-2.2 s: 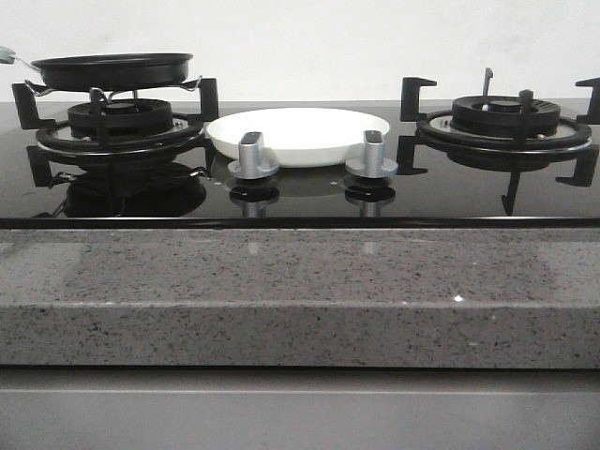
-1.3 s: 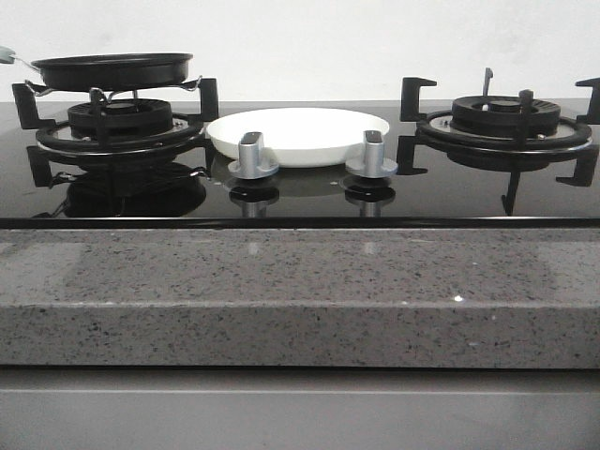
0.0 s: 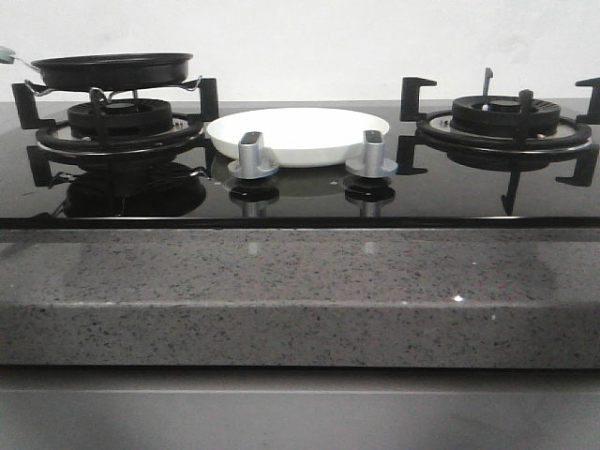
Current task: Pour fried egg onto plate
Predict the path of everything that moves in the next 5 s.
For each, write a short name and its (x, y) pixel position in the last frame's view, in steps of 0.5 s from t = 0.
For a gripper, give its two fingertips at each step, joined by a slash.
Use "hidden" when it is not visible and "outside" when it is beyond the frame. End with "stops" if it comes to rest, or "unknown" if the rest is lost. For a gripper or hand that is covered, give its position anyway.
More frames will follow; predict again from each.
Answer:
robot's right gripper: outside outside outside outside outside outside (400, 49)/(432, 57) (379, 88)/(406, 94) (380, 114)/(402, 119) (376, 120)/(398, 125) (378, 125)/(390, 128)

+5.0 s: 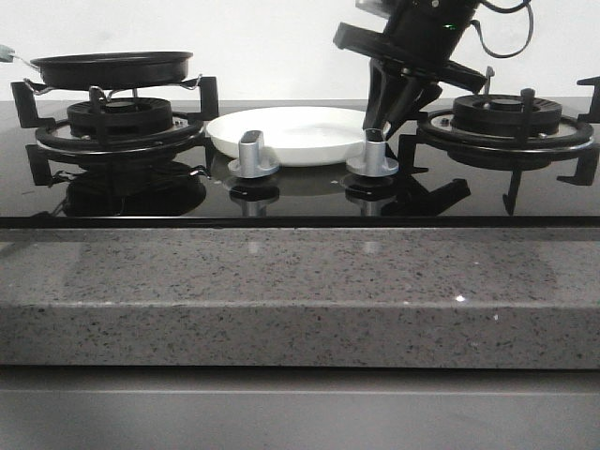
white plate: (298, 137) hidden hidden hidden hidden (312, 133) stops
robot's right gripper: (378, 125)/(390, 128) (380, 108)/(383, 109) outside (439, 39)/(442, 40) (424, 110)/(427, 111) stops

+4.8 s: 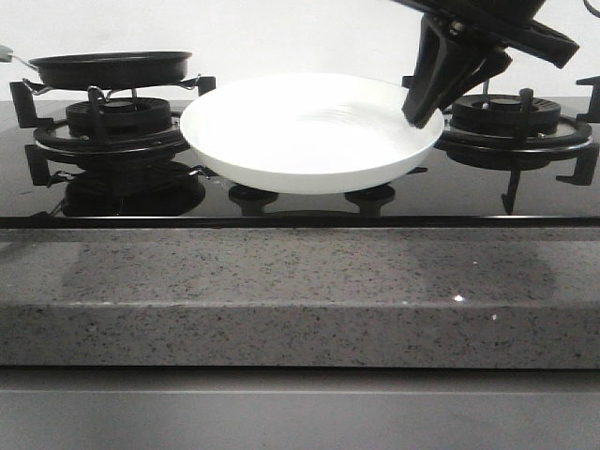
black frying pan: (111, 71) (111, 71) (111, 71) (111, 71) (111, 71) (111, 61) (111, 38) (135, 12) (165, 2) (182, 6) (194, 12)
fried egg: hidden hidden hidden hidden hidden hidden (111, 24) hidden (188, 1) (206, 30) (234, 76)

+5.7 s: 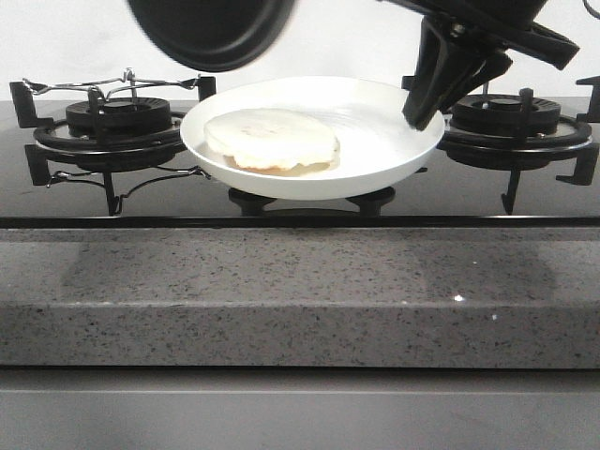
white plate: (312, 138) (312, 138) (312, 138) (312, 138) (312, 138) (312, 138) (312, 138) (312, 123) (311, 87) (310, 52) (314, 115)
black frying pan: (210, 21) (119, 19) (100, 57) (118, 69) stops
fried egg: (272, 140) (272, 140) (272, 140) (272, 140) (272, 140) (272, 140) (272, 140) (272, 124) (274, 87) (275, 51) (280, 111)
robot's right gripper: (423, 111)/(426, 112) (423, 111)/(426, 111) (423, 111)/(426, 111) (423, 111)/(426, 111) (423, 111)/(426, 111) (423, 111)/(426, 111) (423, 111)/(426, 111) (423, 111)/(426, 111) (422, 107)/(425, 108) (412, 39)/(415, 40) (406, 116)/(409, 117)

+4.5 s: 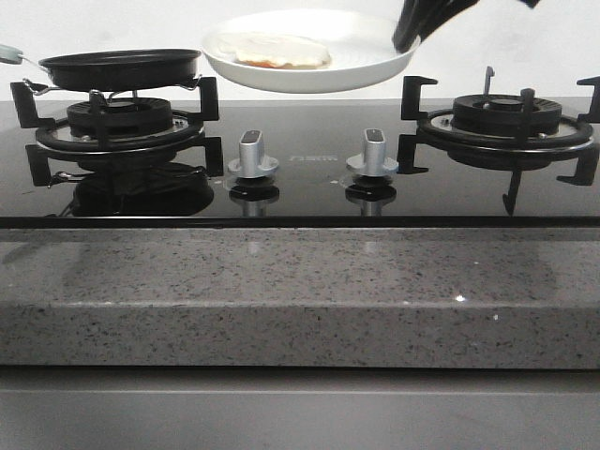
white plate: (310, 52) (314, 115) (320, 134) stops
fried egg: (275, 51) (280, 111) (287, 130) stops
robot's right gripper: (412, 39)/(415, 40) (406, 116)/(409, 117) (395, 66)/(423, 77) outside outside outside outside outside stops

